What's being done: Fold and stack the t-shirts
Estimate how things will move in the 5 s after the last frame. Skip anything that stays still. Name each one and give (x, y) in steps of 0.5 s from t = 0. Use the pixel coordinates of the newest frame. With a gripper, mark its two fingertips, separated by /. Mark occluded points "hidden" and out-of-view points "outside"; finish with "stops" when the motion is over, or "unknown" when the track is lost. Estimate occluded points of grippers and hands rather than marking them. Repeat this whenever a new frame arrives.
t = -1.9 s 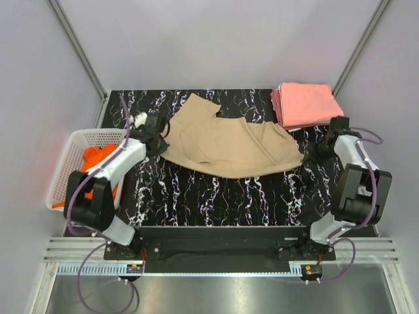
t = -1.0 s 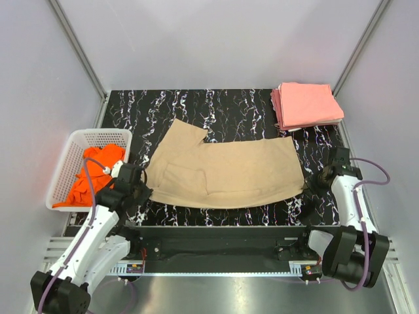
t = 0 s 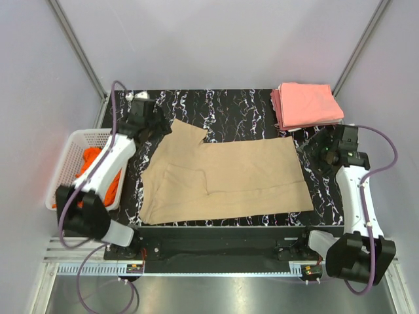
robot's left gripper: (151, 135)/(168, 129) (168, 113)/(179, 110) (174, 119)/(181, 116) (177, 119)/(177, 119) (173, 118)/(173, 118) (173, 122)/(173, 122) (173, 121)/(173, 121) (173, 121)/(173, 121) (171, 118)/(171, 118) (165, 131)/(165, 131) (159, 157)/(159, 157)
robot's right gripper: (299, 149)/(312, 166) (289, 146)/(303, 160) (285, 143)/(299, 155) (285, 145)/(299, 158) (290, 141)/(299, 148) (288, 137)/(295, 142) (290, 135)/(293, 137) (291, 136)/(292, 137) (293, 136)/(293, 136) (297, 135)/(297, 135) (302, 146)/(302, 146)

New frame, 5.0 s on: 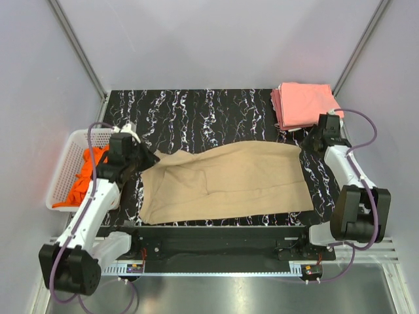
tan t-shirt: (227, 183) (225, 190) (224, 191) (224, 192) (224, 192) (224, 192) (219, 179) (206, 174) (205, 175) (207, 169) (209, 162)
robot's left gripper: (158, 158)/(158, 158) (151, 178)/(151, 178) (148, 185)/(148, 185) (142, 203)/(151, 195) (149, 192)/(158, 184) (165, 192)/(175, 187) (184, 154)/(193, 149) (203, 127)/(214, 123) (168, 122)/(181, 117) (158, 162)/(171, 158) (161, 169)/(174, 165)
robot's right gripper: (303, 147)/(303, 147) (306, 157)/(306, 157) (307, 165)/(307, 165) (305, 169)/(315, 185) (283, 153)/(296, 164) (261, 173)/(273, 180) (238, 187)/(250, 194) (178, 187)/(195, 191) (193, 155)/(205, 157) (201, 143)/(209, 148) (206, 123)/(212, 129)

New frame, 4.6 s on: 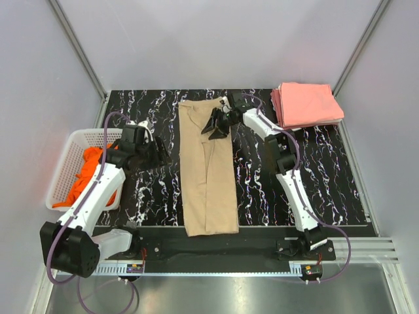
tan t-shirt: (208, 167) (210, 160) (211, 155) (211, 155) (211, 155) (211, 155) (211, 155) (211, 155) (210, 144) (210, 135) (210, 133)
robot's left gripper: (158, 165)/(171, 161) (163, 170)/(177, 166) (170, 182)/(182, 178) (173, 203)/(184, 199) (175, 214)/(185, 209) (180, 215)/(188, 211) (184, 215)/(189, 213) (187, 214)/(187, 214) (187, 189)/(187, 189) (182, 154)/(182, 154) (184, 141)/(184, 141)
robot's right gripper: (203, 134)/(210, 139) (204, 120)/(212, 127) (210, 113)/(219, 122) (235, 183)/(248, 190) (236, 207)/(245, 210) (238, 209)/(241, 210) (237, 209)/(240, 211) (240, 212)/(240, 212) (237, 190)/(237, 190) (236, 149)/(236, 149) (232, 139)/(232, 139)

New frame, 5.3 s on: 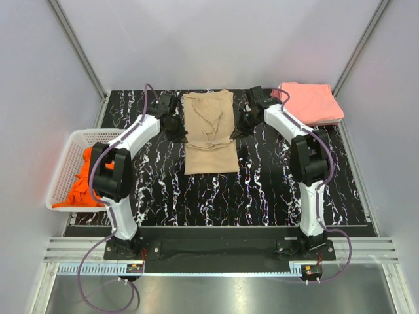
tan t-shirt: (210, 133) (210, 133) (210, 133) (210, 133) (210, 133) (210, 133) (210, 133) (210, 133) (213, 140) (212, 161) (212, 170)
robot's left gripper: (186, 141)/(186, 141) (177, 125)/(184, 120) (171, 149)/(181, 144) (173, 170)/(182, 165) (176, 177)/(184, 172) (180, 174)/(188, 169) (184, 173)/(188, 170) (187, 172)/(187, 172) (187, 175)/(187, 175) (180, 187)/(180, 187) (178, 174)/(178, 174)
robot's right gripper: (232, 139)/(232, 139) (232, 115)/(238, 119) (237, 155)/(249, 162) (235, 164)/(242, 168) (236, 170)/(238, 171) (236, 170)/(237, 171) (235, 170)/(236, 171) (235, 171)/(235, 171) (240, 179)/(240, 179) (243, 191)/(243, 191) (246, 174)/(246, 174)

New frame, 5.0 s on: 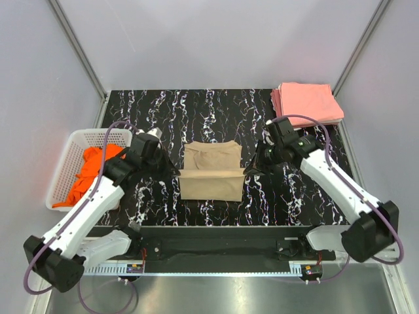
tan t-shirt: (212, 171) (211, 165) (210, 162) (210, 161) (211, 161) (211, 161) (210, 163) (211, 166) stops
robot's left gripper: (178, 172)/(178, 172) (180, 146)/(180, 146) (181, 138)/(181, 138) (184, 136)/(184, 136) (184, 135)/(187, 133) (178, 133)/(186, 129) (192, 172)/(197, 169) (182, 181)/(187, 179) (201, 173)/(206, 172) (213, 188)/(216, 187) (195, 180)/(204, 180)
robot's right gripper: (246, 173)/(246, 173) (245, 150)/(245, 150) (242, 144)/(242, 144) (240, 144)/(240, 144) (234, 140)/(241, 143) (225, 141)/(235, 146) (217, 179)/(224, 183) (219, 181)/(226, 187) (224, 174)/(230, 178) (234, 192)/(239, 195) (232, 181)/(245, 185)

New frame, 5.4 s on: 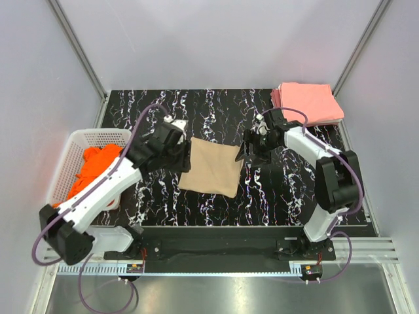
tan t-shirt: (211, 167) (211, 167) (211, 167) (218, 165) (242, 143) (269, 118) (291, 98) (299, 98) (302, 99) (304, 100) (306, 100)
robot's left gripper: (178, 165)/(190, 167) (150, 175)/(164, 176) (144, 174)/(159, 174) (143, 174)/(158, 174) (143, 173)/(158, 173) (143, 173)/(158, 173) (144, 173)/(159, 173) (145, 174)/(160, 174) stops
robot's right gripper: (236, 160)/(251, 165) (236, 160)/(247, 165) (235, 156)/(239, 158) (243, 156)/(243, 156) (273, 126)/(273, 126) (295, 98)/(295, 98) (306, 75)/(306, 75) (312, 77)/(312, 77) (317, 73)/(317, 73) (322, 75)/(322, 75) (327, 86)/(327, 86)

